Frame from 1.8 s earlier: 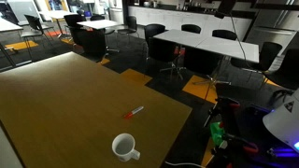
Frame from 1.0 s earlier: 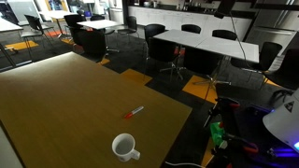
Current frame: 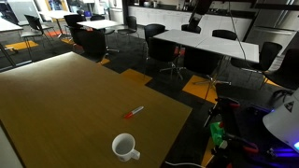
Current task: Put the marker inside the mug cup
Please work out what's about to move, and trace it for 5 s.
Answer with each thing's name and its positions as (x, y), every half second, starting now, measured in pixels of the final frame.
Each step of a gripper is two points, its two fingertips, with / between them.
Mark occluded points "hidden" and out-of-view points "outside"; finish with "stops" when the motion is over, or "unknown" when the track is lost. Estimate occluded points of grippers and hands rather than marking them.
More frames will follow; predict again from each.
gripper: (190, 23)/(190, 28) (178, 30)/(183, 39) (166, 38)/(175, 47) (155, 49)/(163, 59) (147, 60)/(154, 70) (144, 65)/(151, 75) (146, 66)/(153, 76) (143, 72)/(150, 82) (139, 83)/(147, 92) (135, 89)/(144, 98) (133, 96)/(141, 105)

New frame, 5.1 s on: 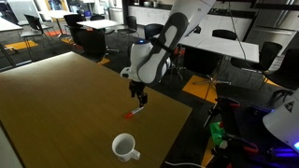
marker with red cap: (134, 112) (134, 112) (134, 112) (134, 112) (134, 112) (133, 111) (131, 107) (130, 100) (129, 97) (130, 97) (135, 99)
gripper: (133, 97)/(141, 106) (131, 102)/(139, 111) (129, 104)/(136, 113) (128, 106)/(135, 114) (129, 109)/(133, 115) (129, 110)/(131, 113) (128, 108)/(129, 111) (127, 99)/(127, 101) (124, 96)/(125, 99) (127, 97)/(128, 100) (131, 98)/(131, 100)

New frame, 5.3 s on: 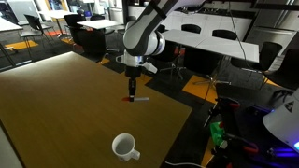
marker with red cap: (135, 99) (137, 105) (140, 108) (144, 102) (148, 96) (149, 93) (146, 92) (142, 91) (139, 93) (138, 94) (136, 96)
gripper: (131, 99)/(131, 101) (132, 103)/(132, 106) (136, 108)/(135, 111) (138, 101)/(137, 105) (144, 93)/(144, 96) (146, 92)/(145, 96) (141, 90)/(141, 93) (136, 91)/(138, 93) (136, 92)/(138, 95) (131, 93)/(134, 95) (132, 96)/(137, 98)

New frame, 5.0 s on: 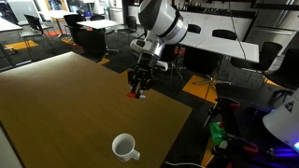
marker with red cap: (136, 96) (129, 101) (122, 104) (117, 111) (122, 124) (122, 128) (120, 131) (119, 135) (118, 138) (118, 141) (118, 144)
gripper: (132, 96)/(137, 98) (124, 101)/(129, 103) (122, 107)/(128, 109) (110, 110)/(117, 112) (122, 127)/(128, 128) (119, 130)/(126, 131) (117, 133)/(124, 134) (116, 137)/(122, 138) (115, 140)/(121, 141) (113, 141)/(123, 142) (107, 136)/(128, 138)

